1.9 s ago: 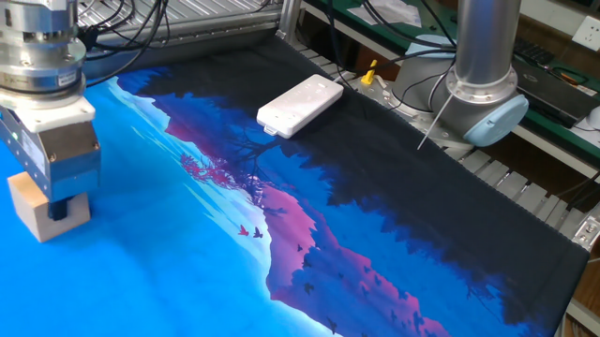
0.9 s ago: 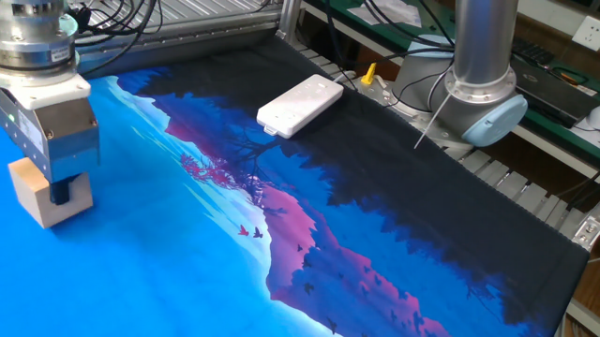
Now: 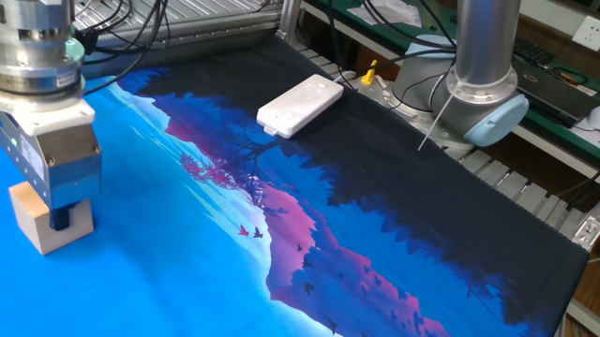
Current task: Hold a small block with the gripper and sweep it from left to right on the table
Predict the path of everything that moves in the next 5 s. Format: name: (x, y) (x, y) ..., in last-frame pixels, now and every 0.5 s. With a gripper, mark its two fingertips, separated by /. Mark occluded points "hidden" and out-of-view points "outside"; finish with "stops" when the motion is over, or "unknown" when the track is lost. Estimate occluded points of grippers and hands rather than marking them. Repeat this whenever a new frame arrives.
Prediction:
small wooden block: (52, 213) (57, 222) (64, 230) (74, 239) (82, 246) (89, 256) (97, 266) (104, 270) (106, 270) stops
gripper: (51, 212)/(49, 208) (57, 221)/(54, 217) (65, 228)/(62, 224) (75, 237)/(73, 233) (84, 244)/(81, 240) (90, 253)/(88, 249) (100, 266)/(98, 262) (105, 266)/(103, 262) (108, 268)/(106, 263) (109, 269)/(106, 265) (111, 276)/(109, 271)

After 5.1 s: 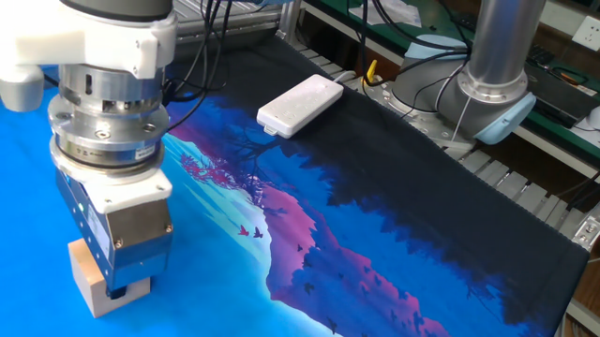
small wooden block: (109, 274) (115, 283) (119, 292) (123, 301) (127, 309) (132, 316) (137, 320) (141, 325) (144, 331) stops
gripper: (111, 277)/(109, 272) (115, 278)/(112, 273) (121, 292)/(114, 277) (124, 300)/(117, 284) (127, 308)/(120, 291) (134, 319)/(127, 301) (137, 320)/(130, 303) (141, 327)/(134, 309) (142, 331)/(135, 313) (140, 330)/(133, 312) (136, 323)/(134, 318)

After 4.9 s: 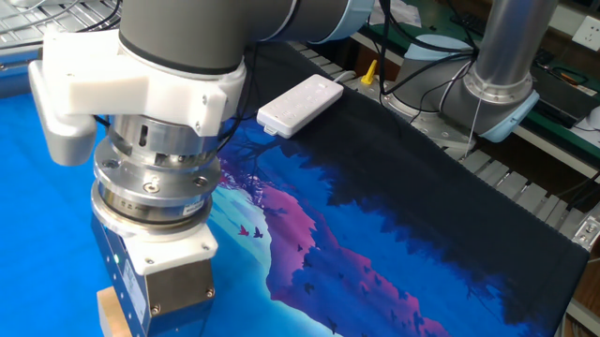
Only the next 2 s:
gripper: (136, 323)/(134, 317) outside/(125, 297) outside/(112, 290) outside/(115, 284) (152, 285)/(109, 221)

